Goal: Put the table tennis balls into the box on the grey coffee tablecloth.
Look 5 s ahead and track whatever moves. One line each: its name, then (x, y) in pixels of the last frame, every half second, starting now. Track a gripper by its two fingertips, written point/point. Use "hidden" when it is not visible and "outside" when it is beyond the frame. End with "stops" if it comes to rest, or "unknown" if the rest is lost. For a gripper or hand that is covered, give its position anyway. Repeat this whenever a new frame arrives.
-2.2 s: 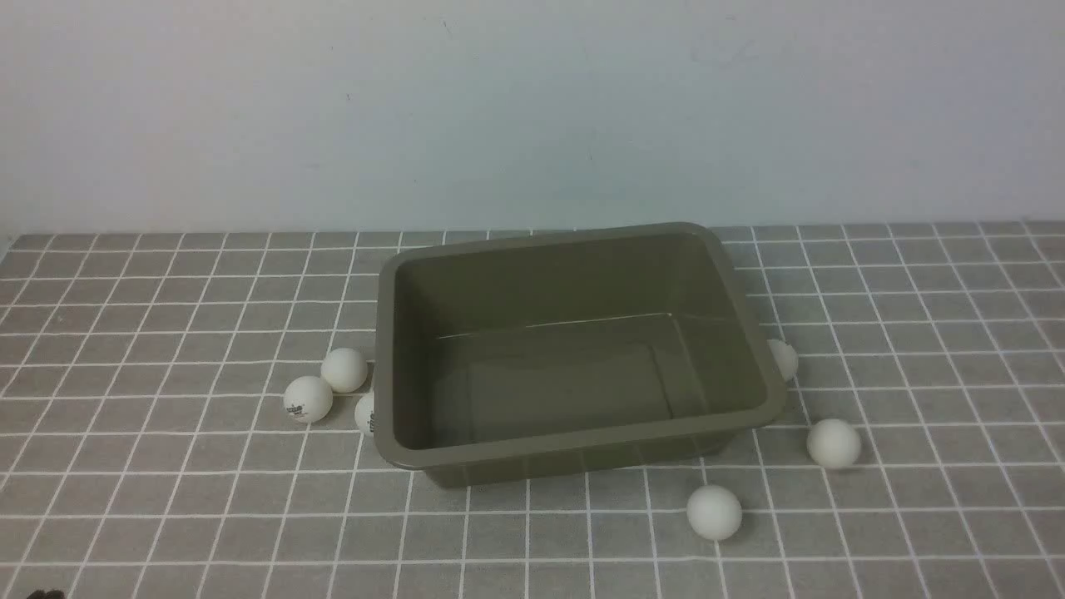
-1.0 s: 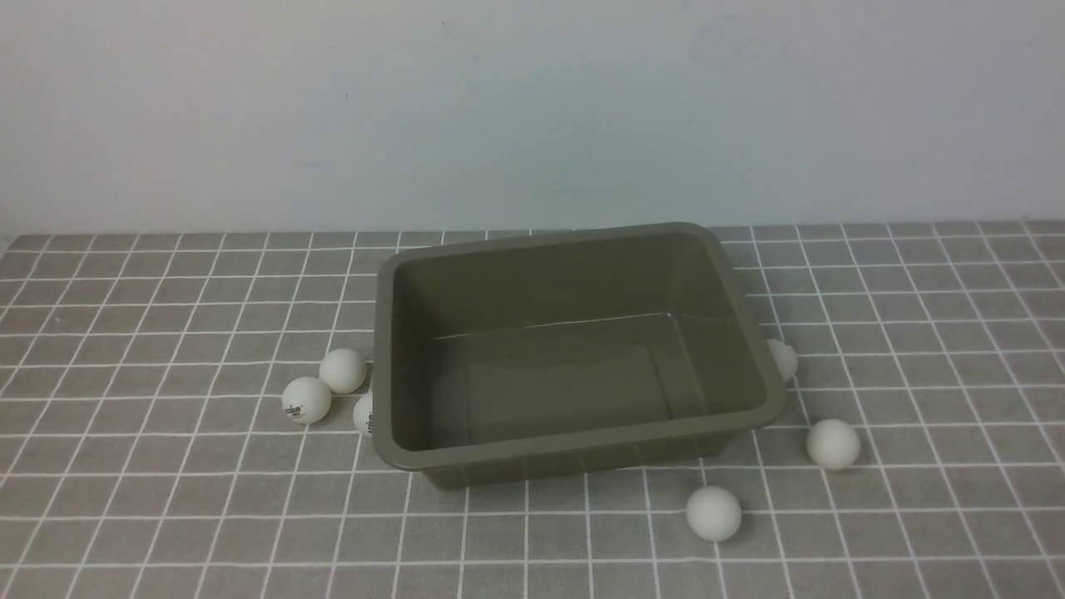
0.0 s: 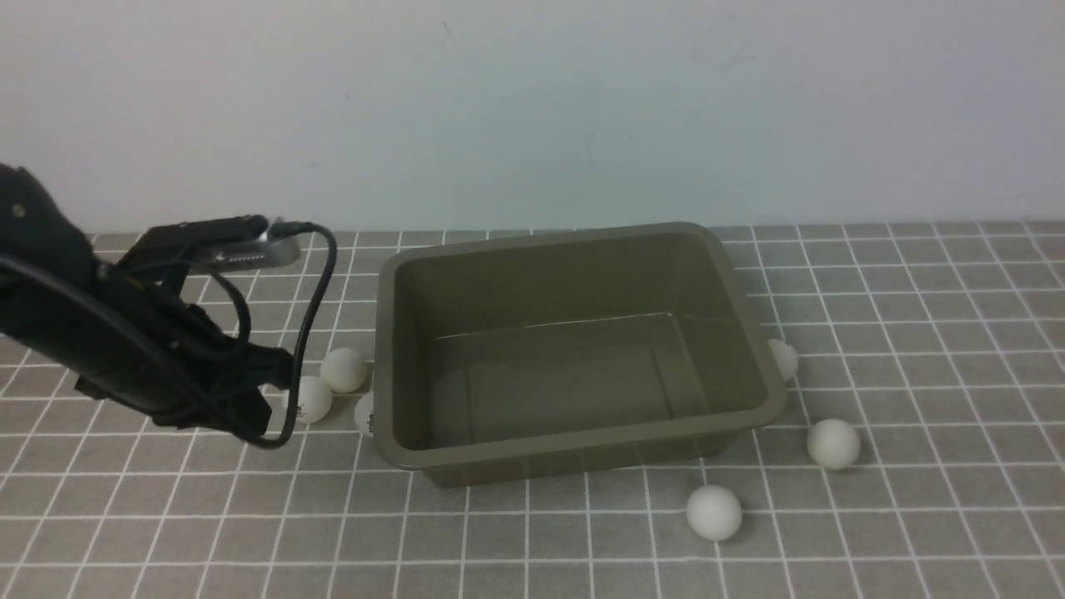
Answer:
white table tennis ball: (308, 399) (308, 399) (308, 399) (248, 303) (454, 416) (601, 406) (666, 376) (657, 338) (656, 319) stops
white table tennis ball: (834, 443) (834, 443) (834, 443) (834, 443) (834, 443) (862, 334) (596, 337) (447, 442) (471, 450) (498, 444) (505, 442)
white table tennis ball: (344, 369) (344, 369) (344, 369) (344, 369) (343, 369) (343, 369) (343, 369) (326, 357) (350, 348) (473, 373) (515, 400)
white table tennis ball: (775, 361) (775, 361) (775, 361) (775, 361) (775, 361) (775, 361) (775, 361) (775, 361) (775, 361) (775, 361) (730, 359)
robot's left gripper: (262, 422)/(262, 422) (271, 380)/(309, 383) (284, 395)/(333, 399) (244, 310)/(287, 317) (404, 353)/(467, 368) (193, 216)/(195, 216) (298, 351)/(346, 353) (319, 372)/(360, 376) (288, 256)/(328, 262) (439, 310)/(492, 324) (203, 157)/(203, 157)
robot's right gripper: outside outside outside (965, 444)/(985, 446) (810, 430)/(882, 428) (823, 346)/(868, 345) (636, 256)/(701, 248) (789, 179)/(855, 178) (813, 277)/(875, 280) (752, 346)/(804, 355) (799, 275)/(839, 283)

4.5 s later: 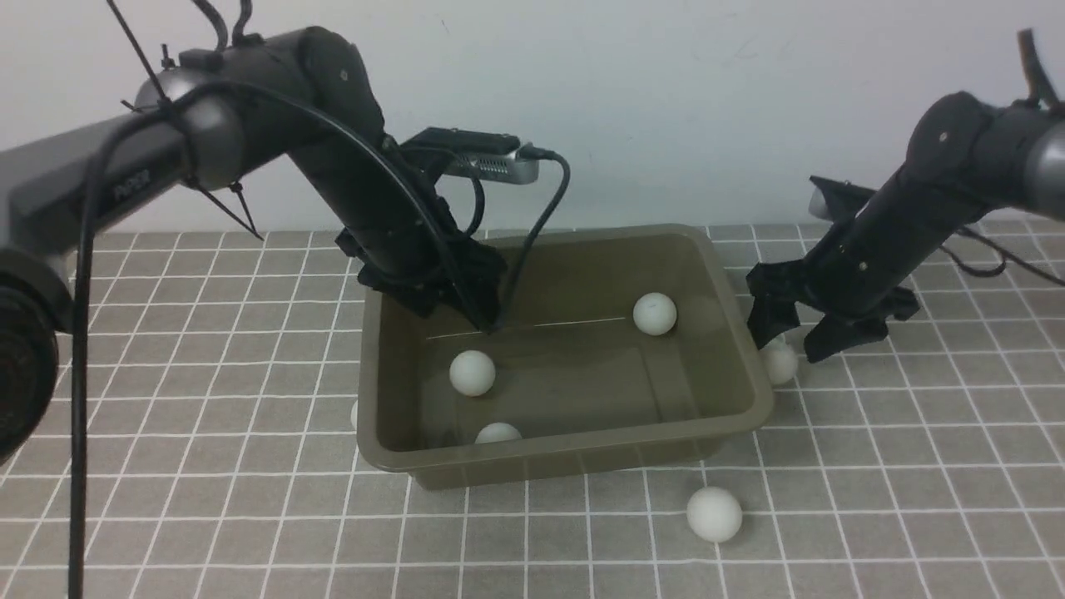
white table tennis ball: (654, 313) (655, 313) (655, 314) (661, 312) (670, 310) (676, 310) stops
white table tennis ball: (498, 444) (505, 442) (513, 439) (500, 444) (476, 453) stops
white table tennis ball: (473, 373) (515, 400) (557, 428) (557, 441) (532, 443) (529, 443) (542, 438) stops
white table tennis ball: (775, 361) (730, 359) (684, 357) (686, 369) (715, 386) (711, 378) (697, 358) (686, 347) (690, 362) (691, 365) (686, 349)
white table tennis ball: (378, 413) (378, 413) (378, 413) (372, 415) (372, 401) (426, 278) (457, 338) (483, 388) (483, 396) stops
white table tennis ball: (714, 513) (714, 513) (714, 513) (714, 513) (714, 513) (714, 513) hidden hidden hidden (584, 399) (541, 329)
olive green plastic box: (564, 354) (566, 354) (568, 354) (583, 352) (602, 349) stops
robot's left gripper: (439, 310)/(492, 324) (203, 157)/(203, 157) (300, 398)/(310, 398) (340, 394)/(398, 399) (344, 413)/(379, 418) (426, 273)/(462, 280) (428, 298)/(487, 315) (275, 151)/(276, 151) (237, 333)/(237, 333) (153, 321)/(153, 321) (90, 287)/(90, 287)
robot's right gripper: (752, 346)/(804, 355) (799, 275)/(839, 283) (621, 282)/(674, 275) (711, 251)/(779, 241) (826, 184)/(899, 181) (751, 485)/(818, 464) (693, 520)/(755, 498) (711, 490)/(754, 473) (621, 300)/(673, 285) (805, 127)/(812, 125) outside

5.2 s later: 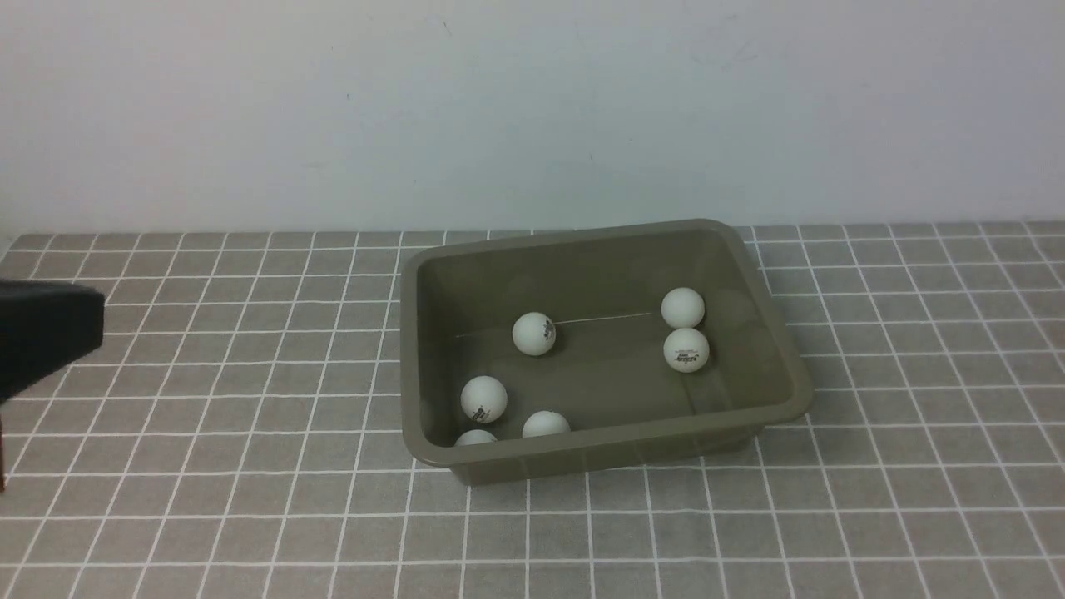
robot's left gripper: (83, 317)/(83, 317) outside outside outside outside stops

